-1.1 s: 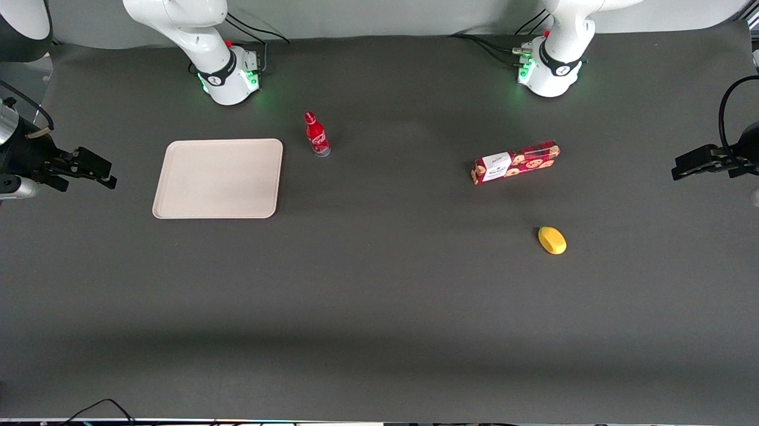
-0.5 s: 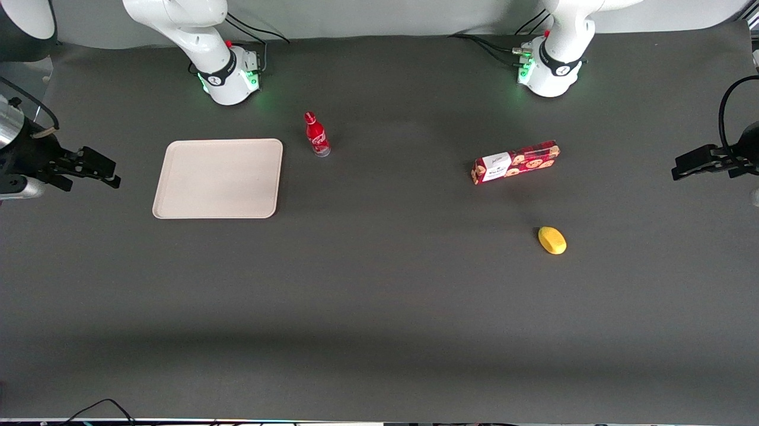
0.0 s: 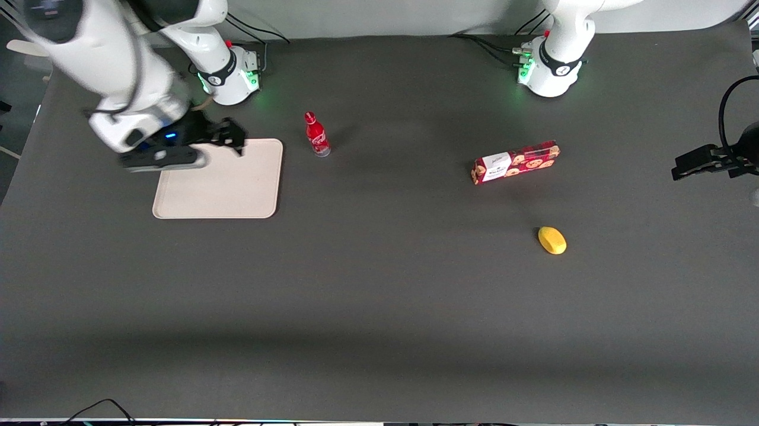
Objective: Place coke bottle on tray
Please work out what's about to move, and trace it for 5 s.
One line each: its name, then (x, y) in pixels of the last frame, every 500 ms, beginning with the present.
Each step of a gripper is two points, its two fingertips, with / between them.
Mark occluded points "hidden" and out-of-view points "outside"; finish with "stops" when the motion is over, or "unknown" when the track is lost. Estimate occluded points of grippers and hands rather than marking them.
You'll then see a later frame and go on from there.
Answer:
red coke bottle: (317, 135) (317, 135) (317, 135) (317, 135) (317, 135) (316, 133) (316, 131) (291, 135) (217, 149) (142, 162) (158, 179)
gripper: (196, 155)/(239, 152) (274, 130)/(312, 126) (293, 119)/(327, 115) (294, 121)/(326, 118) (297, 120)/(328, 117) (304, 123)/(324, 120) (309, 123)/(319, 122) (295, 115)/(306, 114) (190, 135)/(203, 133) (117, 150)/(129, 147) (137, 170)/(148, 168)

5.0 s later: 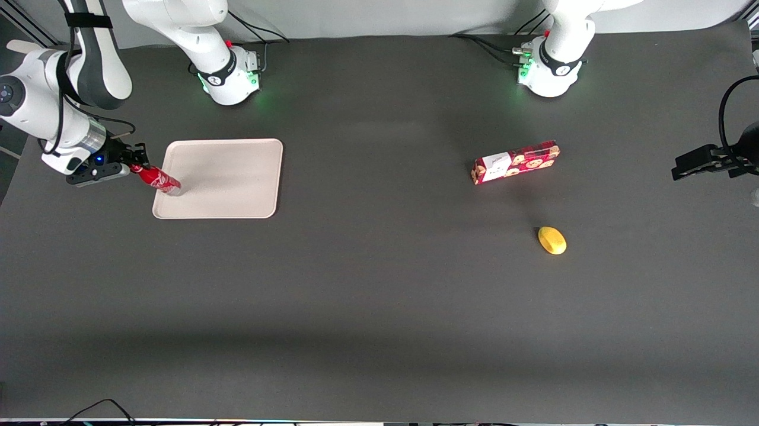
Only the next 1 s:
gripper: (137, 170)/(148, 168) (131, 174)/(155, 168) (105, 177)/(139, 173)

